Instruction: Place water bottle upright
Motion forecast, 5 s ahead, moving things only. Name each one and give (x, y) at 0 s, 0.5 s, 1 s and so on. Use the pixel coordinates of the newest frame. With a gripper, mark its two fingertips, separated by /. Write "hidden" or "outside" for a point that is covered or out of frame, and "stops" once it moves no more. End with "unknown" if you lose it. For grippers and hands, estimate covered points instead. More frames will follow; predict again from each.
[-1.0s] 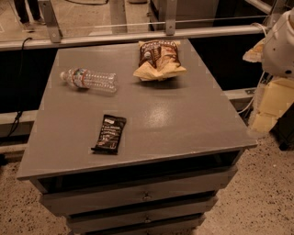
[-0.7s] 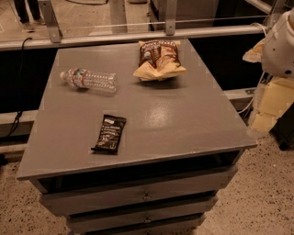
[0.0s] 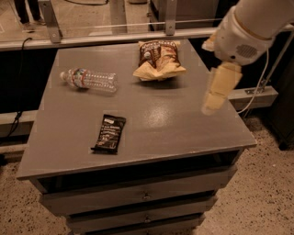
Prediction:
clear plastic water bottle: (90, 80) (90, 80) (90, 80) (90, 80) (90, 80) (90, 80) (88, 81) (88, 78) (89, 69) (97, 58) (107, 55)
robot gripper with yellow fingers: (207, 112)/(204, 46) (160, 102)/(162, 46) (119, 96)/(128, 45) (96, 96)/(105, 48) (80, 97)/(88, 51) (71, 101)/(79, 57) (71, 97)/(77, 66) (74, 88)/(77, 70) (74, 77)/(78, 61) (79, 62)/(84, 48) (88, 55)/(92, 42)

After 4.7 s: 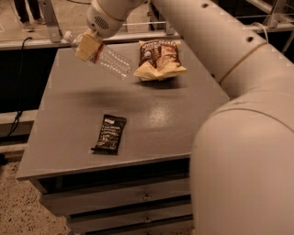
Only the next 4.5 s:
clear plastic water bottle: (100, 55) (110, 55) (125, 56) (144, 58) (154, 62) (161, 68) (167, 73) (168, 75) stops
robot gripper with yellow fingers: (80, 58)/(85, 45) (91, 54)/(95, 41) (109, 53)/(112, 40) (130, 55)/(133, 42) (142, 59)/(145, 46) (150, 65)/(153, 52) (158, 70)/(162, 57) (161, 75)/(165, 59) (164, 82)/(169, 59) (177, 95)/(179, 53)

